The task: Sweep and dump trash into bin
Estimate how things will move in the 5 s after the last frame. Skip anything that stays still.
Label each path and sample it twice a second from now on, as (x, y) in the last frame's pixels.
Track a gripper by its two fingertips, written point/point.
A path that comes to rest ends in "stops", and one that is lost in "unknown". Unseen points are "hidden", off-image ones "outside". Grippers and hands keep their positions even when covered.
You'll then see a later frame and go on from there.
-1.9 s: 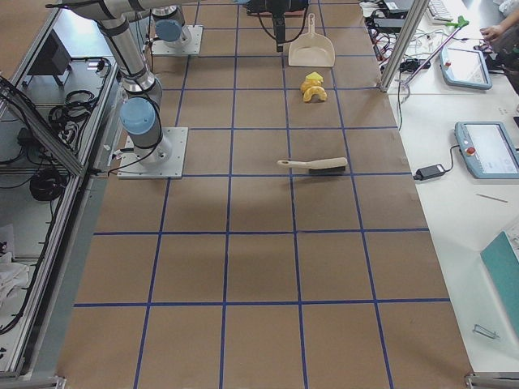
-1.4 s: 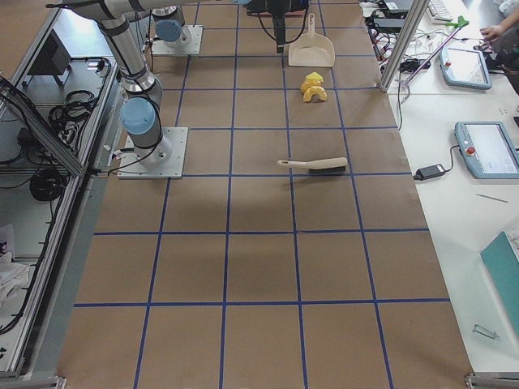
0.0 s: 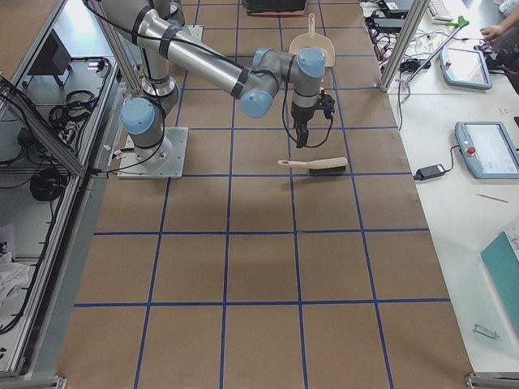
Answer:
beige hand brush with black bristles: (318, 165) (318, 165) (318, 165) (318, 165) (318, 165) (318, 165) (318, 161) (317, 147) (316, 133) (314, 122) (310, 114)
robot's left gripper: outside outside (303, 9)/(298, 18) (317, 15)/(304, 22) (314, 22)/(298, 22) (318, 25)/(302, 24) (319, 29)/(302, 29) (319, 27)/(303, 28) (318, 28)/(306, 29) (315, 28)/(309, 29) (314, 25)/(308, 25)
robot's right gripper: (296, 131)/(299, 149) (299, 152)/(305, 170) (297, 153)/(304, 171) (294, 156)/(299, 172) (291, 159)/(297, 174) (291, 167)/(292, 172) (292, 164)/(293, 170) (291, 148)/(292, 154) (292, 130)/(292, 135) (288, 115)/(288, 119) (283, 104)/(283, 108)

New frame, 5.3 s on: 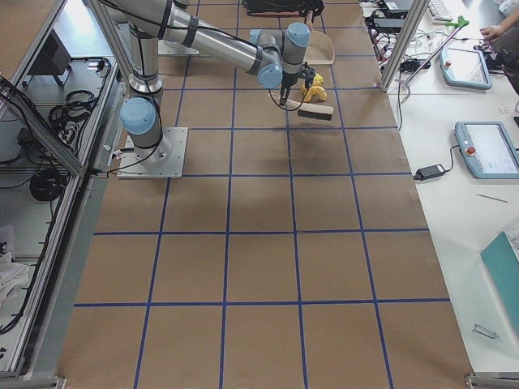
beige hand brush with black bristles: (308, 109) (307, 106) (306, 103) (305, 98) (303, 88) (302, 79) (300, 68) (298, 57) (298, 50) (299, 49) (307, 69)
toy croissant: (315, 93) (315, 93) (315, 92) (315, 89) (313, 80) (311, 70) (310, 67) (309, 63) (309, 61) (309, 61) hidden
yellow sponge wedge: (315, 78) (315, 78) (315, 78) (315, 76) (316, 68) (317, 61) (316, 56) (315, 51) (315, 49) (315, 49) hidden
yellow potato-like lump: (309, 85) (309, 85) (309, 85) (309, 83) (309, 75) (308, 66) (307, 62) (306, 57) (305, 55) (305, 55) hidden
robot's right gripper: (283, 102)/(282, 106) (280, 95)/(279, 99) (280, 96)/(279, 100) (280, 91)/(279, 95) (277, 86)/(277, 90) (277, 75)/(277, 79) (277, 63)/(276, 67) (276, 53)/(276, 57) (272, 45)/(271, 49) (275, 41)/(274, 46) (287, 55)/(286, 59)

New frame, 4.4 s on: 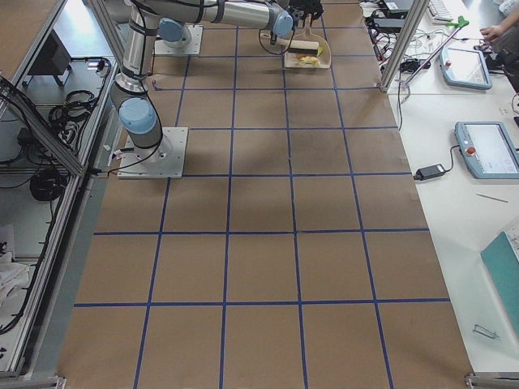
beige hand brush with black bristles: (298, 46) (306, 66) (315, 87) (324, 107) (327, 133) (328, 153) (324, 159) (320, 164) (319, 167) stops
beige dustpan: (308, 49) (308, 47) (309, 44) (309, 41) (305, 18) (302, 2) hidden hidden hidden hidden hidden
toy croissant: (309, 61) hidden hidden hidden hidden (304, 4) hidden hidden hidden hidden hidden
yellow sponge wedge: (315, 49) hidden hidden hidden hidden (309, 0) hidden hidden hidden hidden hidden
yellow potato-like lump: (305, 55) hidden hidden hidden hidden (295, 2) hidden hidden hidden hidden hidden
robot's left gripper: (310, 28)/(305, 28) (311, 28)/(305, 28) (311, 28)/(305, 28) (313, 24)/(307, 24) (308, 3)/(302, 4) outside outside outside outside stops
robot's right gripper: (274, 41)/(274, 45) (286, 53)/(285, 57) (291, 81)/(292, 85) (300, 123)/(300, 128) (300, 144)/(301, 150) (303, 152)/(305, 158) (300, 162)/(301, 167) (294, 161)/(294, 167) (292, 162)/(292, 168) (291, 165)/(291, 170) (293, 162)/(293, 172)

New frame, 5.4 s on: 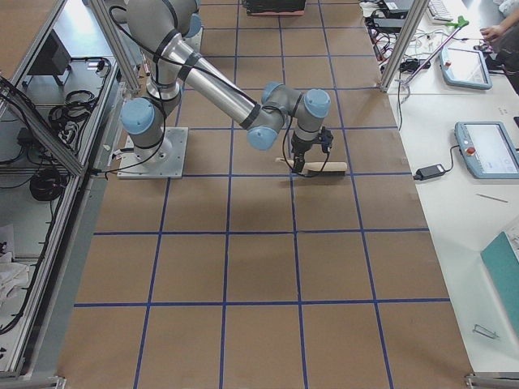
beige dustpan: hidden hidden hidden hidden hidden (313, 7) (314, 21) (313, 33) (312, 45) (311, 49) (309, 50)
robot's left gripper: outside outside outside outside outside outside (319, 14)/(313, 15) (321, 23)/(315, 22) (319, 27)/(313, 27) (316, 28)/(310, 28) (313, 29)/(307, 28)
robot's right gripper: (294, 155)/(294, 173) (295, 152)/(295, 171) (304, 129)/(306, 148) (294, 85)/(298, 103) (283, 55)/(285, 71) stops

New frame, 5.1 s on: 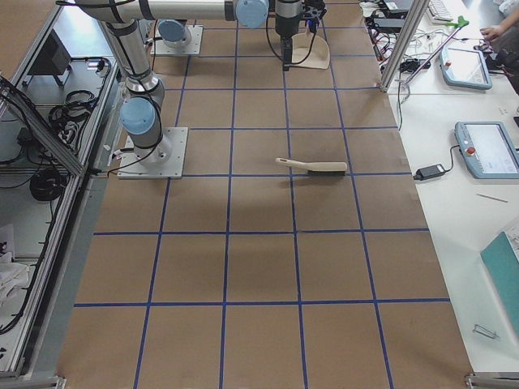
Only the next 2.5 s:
robot's left gripper: (313, 29)/(307, 28) (318, 24)/(303, 24) outside/(301, 2) outside outside outside

